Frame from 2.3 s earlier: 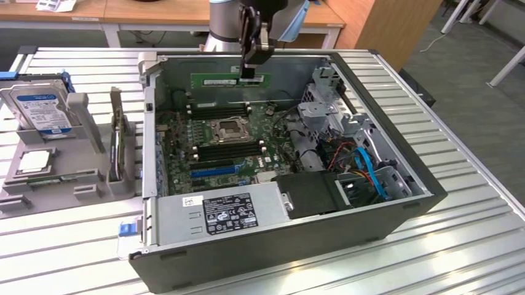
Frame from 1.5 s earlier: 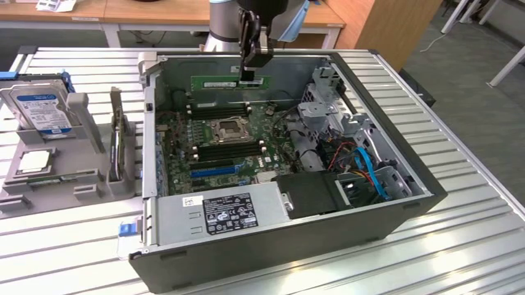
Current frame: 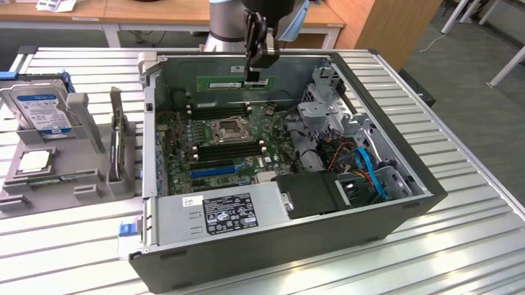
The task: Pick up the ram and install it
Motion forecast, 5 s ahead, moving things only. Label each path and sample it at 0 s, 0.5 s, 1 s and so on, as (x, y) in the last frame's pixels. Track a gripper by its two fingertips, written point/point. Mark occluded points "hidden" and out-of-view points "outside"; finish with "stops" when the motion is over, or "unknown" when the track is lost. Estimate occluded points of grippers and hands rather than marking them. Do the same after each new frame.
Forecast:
green RAM stick: (236, 84) (236, 85) (235, 86) (235, 86) (235, 88) (235, 89) (235, 91) (235, 94) (234, 98) stops
black robot gripper: (253, 81)/(253, 79) (252, 83)/(252, 80) (252, 84)/(252, 81) (252, 84)/(252, 81) (252, 85)/(252, 83) (252, 87)/(252, 84) (252, 88)/(252, 86) (251, 91)/(251, 88) (250, 94)/(250, 92) stops

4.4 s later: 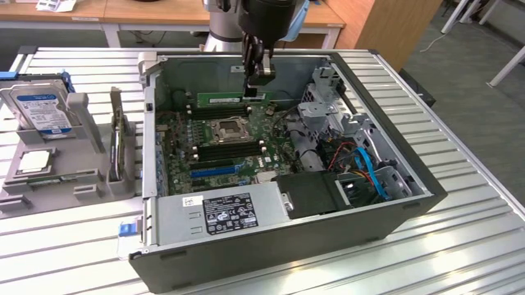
green RAM stick: (234, 100) (234, 100) (234, 100) (234, 101) (234, 102) (234, 103) (234, 105) (234, 107) (233, 110) (233, 112) (232, 114)
black robot gripper: (250, 97)/(250, 94) (250, 97)/(250, 94) (251, 97)/(251, 95) (251, 98)/(251, 96) (251, 100)/(251, 97) (251, 101)/(251, 98) (250, 102)/(250, 100) (250, 104)/(250, 102) (250, 107)/(250, 105) (249, 110)/(249, 108) (249, 113)/(249, 110)

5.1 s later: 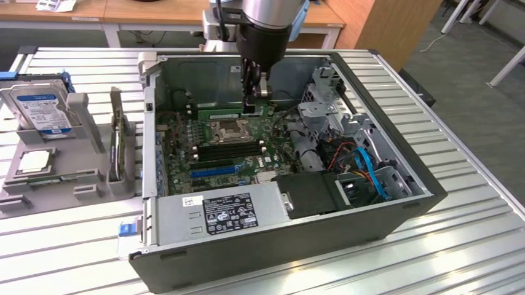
green RAM stick: (232, 115) (232, 117) (232, 119) (232, 121) (232, 123) (231, 125) (231, 127) (231, 128) (231, 130) stops
black robot gripper: (249, 113)/(249, 111) (249, 115)/(249, 113) (248, 117)/(248, 115) (248, 119)/(248, 117) (247, 121)/(247, 119) (247, 123)/(247, 121) (246, 125)/(246, 123) (246, 127)/(246, 124) (246, 129)/(246, 126) stops

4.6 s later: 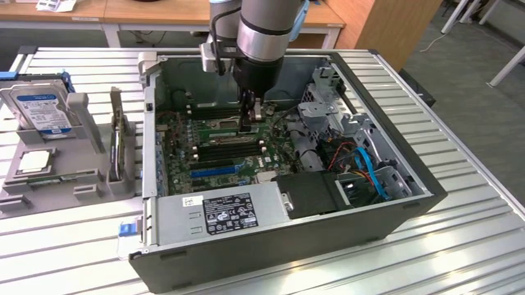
green RAM stick: (231, 133) (231, 135) (231, 137) (231, 139) (231, 140) (231, 141) stops
black robot gripper: (245, 131)/(245, 129) (245, 133)/(245, 131) (244, 135)/(244, 132) (244, 137)/(244, 134) (244, 138)/(244, 136) (244, 139)/(244, 136) (244, 139)/(244, 137) (244, 141)/(244, 139) stops

